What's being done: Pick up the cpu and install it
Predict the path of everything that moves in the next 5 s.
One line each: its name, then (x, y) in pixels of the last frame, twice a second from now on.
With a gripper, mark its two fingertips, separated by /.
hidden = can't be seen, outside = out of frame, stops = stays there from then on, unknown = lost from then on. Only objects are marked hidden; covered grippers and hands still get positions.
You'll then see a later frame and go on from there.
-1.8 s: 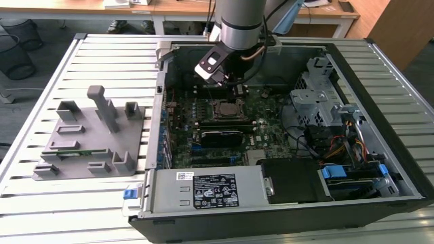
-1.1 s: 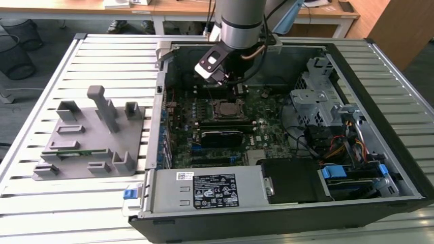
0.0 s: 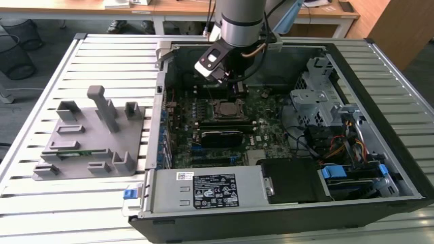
gripper: (231, 104)/(231, 103) (231, 103)/(231, 103) (231, 103)/(231, 103) (231, 103)/(231, 103) (231, 102)/(231, 102) (231, 101)/(231, 101) (232, 99)/(232, 98) (232, 97)/(232, 97) stops

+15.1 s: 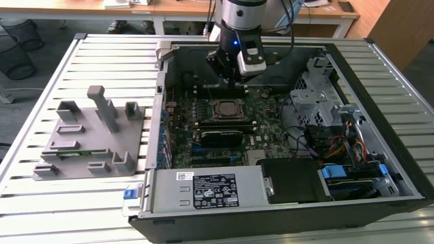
gripper: (231, 94)/(230, 94) (230, 94)/(230, 94) (230, 94)/(230, 94) (230, 94)/(230, 94) (226, 94)/(225, 94) (221, 94)/(221, 94) (221, 94)/(220, 94) (221, 95)/(220, 95) (214, 95)/(214, 95) (209, 95)/(209, 95) (205, 94)/(205, 95)

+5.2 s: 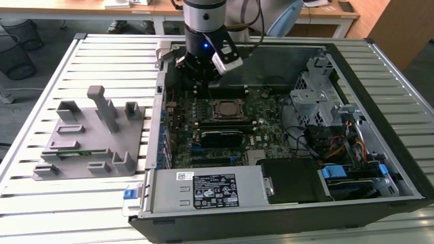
thin metal CPU socket lever: (210, 94) (210, 94) (210, 94) (210, 94) (211, 93) (212, 92) (215, 93) (218, 93) (222, 94) stops
gripper: (204, 94)/(204, 94) (201, 92)/(201, 93) (201, 90)/(201, 90) (201, 89)/(201, 89) (203, 89)/(203, 89) (207, 89)/(207, 89) (212, 89)/(212, 89) (214, 88)/(213, 88) (214, 86)/(214, 86) (214, 88)/(214, 88) (217, 89)/(217, 89)

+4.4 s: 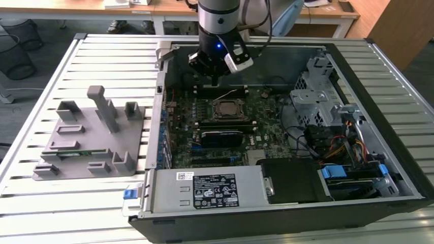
gripper: (214, 88)/(214, 88) (217, 89)/(216, 89) (218, 90)/(218, 90) (220, 90)/(220, 90) (221, 91)/(220, 91) (222, 92)/(222, 92) (223, 92)/(222, 92) (224, 93)/(224, 93) stops

